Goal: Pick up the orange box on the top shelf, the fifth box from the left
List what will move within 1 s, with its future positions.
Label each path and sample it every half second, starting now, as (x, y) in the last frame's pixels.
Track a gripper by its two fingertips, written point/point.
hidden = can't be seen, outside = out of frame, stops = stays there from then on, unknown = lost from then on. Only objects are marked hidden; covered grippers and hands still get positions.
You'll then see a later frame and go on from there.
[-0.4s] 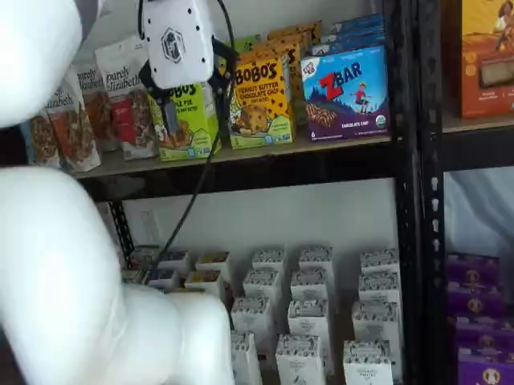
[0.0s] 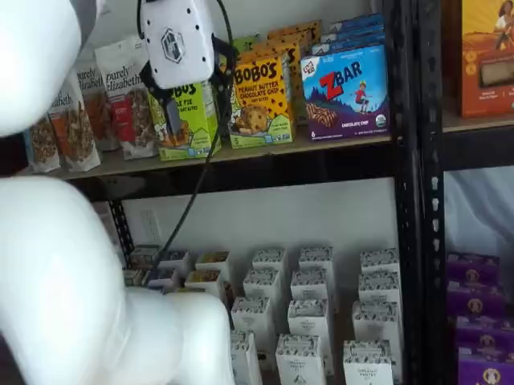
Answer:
gripper: (180, 128)/(227, 121) (191, 123)/(235, 110) (204, 108)/(246, 95)

